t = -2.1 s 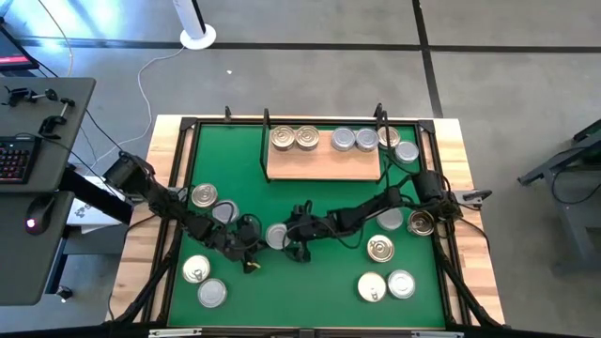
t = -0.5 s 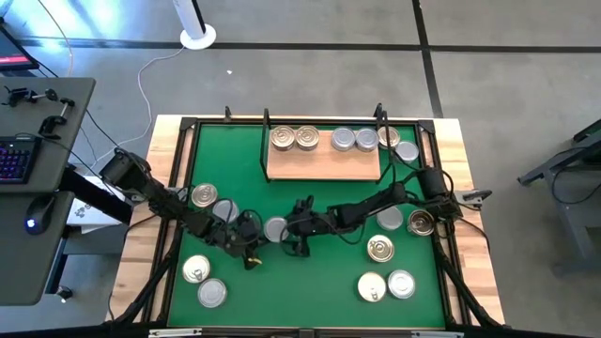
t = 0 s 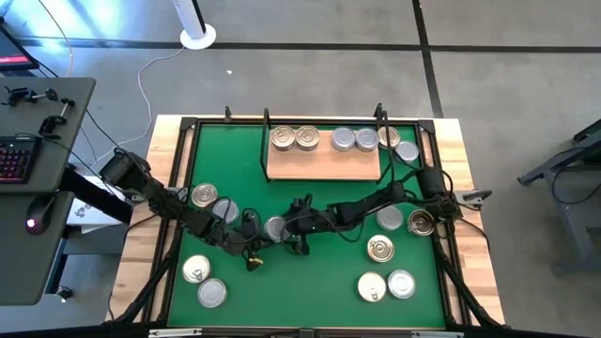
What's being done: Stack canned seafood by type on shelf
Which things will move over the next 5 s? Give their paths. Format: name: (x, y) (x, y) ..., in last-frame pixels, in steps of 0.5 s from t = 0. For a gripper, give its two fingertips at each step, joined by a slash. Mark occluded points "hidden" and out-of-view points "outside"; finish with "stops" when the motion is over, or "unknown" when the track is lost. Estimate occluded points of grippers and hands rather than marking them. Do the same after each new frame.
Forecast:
robot's left gripper: (275, 242)/(275, 242) (265, 264)/(265, 264) (265, 238)/(265, 238) (273, 233)/(273, 233) stops
robot's right gripper: (280, 244)/(279, 220) (286, 248)/(286, 224) (281, 250)/(281, 225) (283, 245)/(284, 222) (285, 247)/(287, 224) (293, 250)/(297, 229) (305, 246)/(309, 226) (295, 240)/(298, 219) (285, 248)/(284, 226) (284, 255)/(280, 232) (286, 253)/(282, 230)

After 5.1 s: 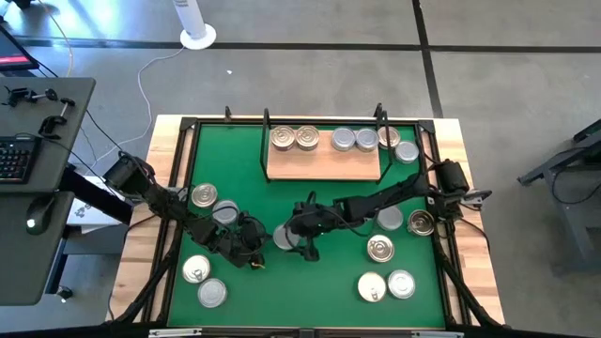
silver can: (285, 237) (286, 237) (286, 237) (287, 237) (290, 232) (293, 226) (303, 212) (325, 184) (338, 168) stops
robot's left gripper: (272, 237)/(272, 237) (272, 236)/(272, 236) (272, 237)/(272, 237) (276, 238)/(276, 238) (277, 237)/(277, 237) (266, 236)/(266, 236) (266, 238)/(266, 238) (301, 223)/(301, 223) (308, 220)/(308, 220) (308, 220)/(308, 220) (306, 225)/(306, 225)
robot's right gripper: (288, 252)/(284, 229) (290, 246)/(286, 222) (291, 244)/(286, 220) (293, 249)/(290, 226) (287, 250)/(285, 227) (285, 247)/(287, 225) (317, 215)/(326, 195) (331, 179)/(346, 164) (331, 184)/(345, 169) (337, 174)/(352, 160) (328, 173)/(339, 160)

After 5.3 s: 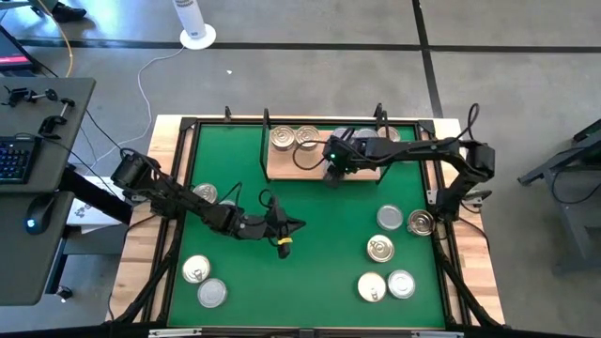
silver can: (337, 166) (353, 164) (362, 163) (371, 162) (374, 162) (374, 162) (374, 162) (374, 162) (374, 162) (374, 162) (366, 161)
robot's left gripper: (306, 224)/(306, 224) (305, 224)/(305, 224) (305, 223)/(305, 223) (305, 223)/(305, 223) (305, 223)/(305, 223) (305, 223)/(305, 223) (303, 222)/(303, 222) (287, 207)/(287, 207) (276, 148)/(278, 152) (264, 151)/(270, 162) (259, 168)/(264, 180)
robot's right gripper: (330, 169)/(334, 163) (348, 166)/(349, 165) (360, 163)/(360, 163) (371, 167)/(371, 167) (365, 164)/(365, 163) (361, 168)/(361, 168) (358, 161)/(358, 161) (382, 164)/(382, 164) (397, 142)/(409, 135) (385, 146)/(397, 139) (373, 143)/(385, 138)

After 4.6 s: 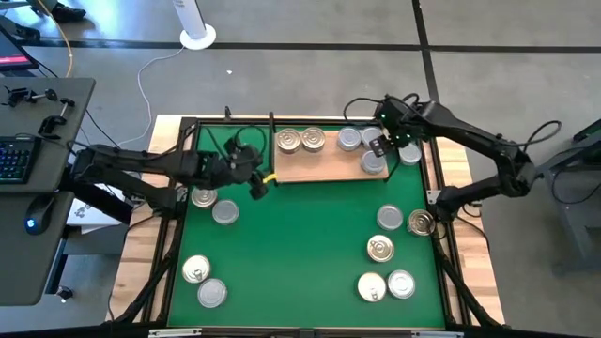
silver can: (374, 162) (364, 161) (358, 161) (352, 159) stops
wooden shelf with black handles: (332, 154) (323, 152) (316, 150) (311, 148) stops
gold can: (288, 141) (280, 139) (274, 138) (269, 134) stops
gold can: (313, 139) (303, 138) (298, 137) (294, 133) stops
silver can: (348, 139) (340, 137) (334, 136) (329, 134) stops
silver can: (373, 138) (363, 137) (358, 136) (354, 136) stops
robot's left gripper: (264, 155)/(270, 166) (259, 169)/(263, 181) (252, 158)/(256, 168) (245, 148)/(251, 158) (243, 146)/(249, 155) (243, 155)/(250, 165) (254, 172)/(260, 184) (255, 177)/(260, 189) stops
robot's right gripper: (382, 146)/(394, 140) (371, 142)/(383, 137) (365, 140)/(378, 137) (360, 138)/(371, 135) (355, 138)/(366, 134) (380, 138)/(392, 132) (412, 166)/(422, 161) (405, 158)/(406, 158) (407, 147)/(407, 147) (395, 130)/(395, 130) (394, 137)/(394, 137)

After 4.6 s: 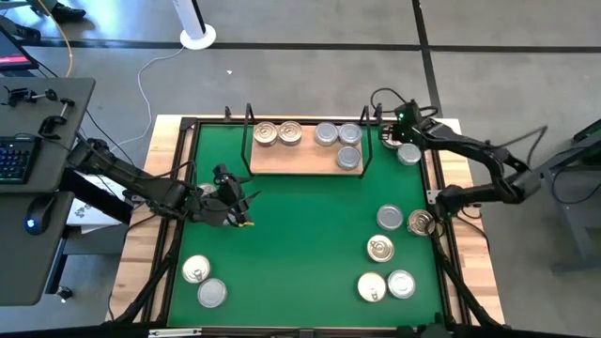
gold can: (393, 137) (394, 147) (395, 158) (395, 170) (389, 185) (355, 204) (307, 225) (287, 235) stops
silver can: (408, 154) (410, 164) (411, 173) (413, 185) stops
robot's left gripper: (255, 178)/(260, 190) (255, 178)/(260, 190) (255, 178)/(260, 190) (255, 177)/(260, 189) (255, 177)/(260, 189) (255, 177)/(260, 189) (256, 193)/(260, 206) (255, 228)/(258, 241) (265, 261)/(268, 274) (271, 239)/(277, 260) (274, 225)/(277, 246)
robot's right gripper: (394, 130)/(394, 130) (393, 139)/(394, 139) (395, 157)/(395, 157) (396, 175)/(396, 175) (389, 191)/(389, 191) (354, 207)/(354, 207) (304, 228)/(304, 228) (310, 235)/(310, 234) (312, 252)/(316, 236) (307, 253)/(312, 236) (306, 249)/(312, 233)

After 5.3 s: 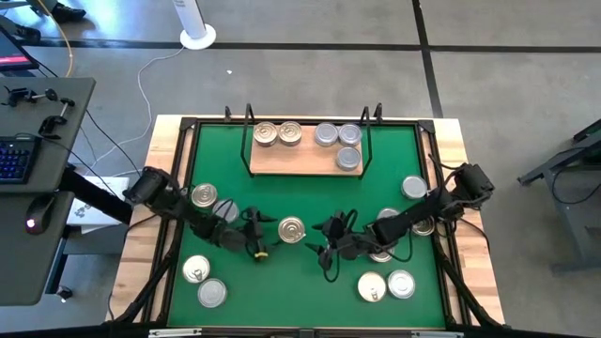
gold can: (291, 229) (298, 232) (309, 243) (310, 236) (310, 236) (311, 233) (313, 234) (314, 235) (316, 235) (316, 232) (316, 230)
robot's left gripper: (278, 222)/(282, 243) (293, 224)/(292, 246) (307, 231)/(305, 253) (303, 227)/(302, 248) (305, 228)/(302, 249) (307, 225)/(306, 247) (313, 226)/(312, 248) (313, 226)/(312, 249) (312, 224)/(312, 246) (315, 221)/(313, 244) (318, 222)/(314, 244)
robot's right gripper: (305, 244)/(311, 228) (311, 228)/(321, 217) (311, 227)/(321, 216) (321, 234)/(331, 221) (324, 251)/(332, 236) (318, 233)/(329, 222) (309, 231)/(319, 218) (336, 234)/(347, 222) (327, 237)/(337, 226) stops

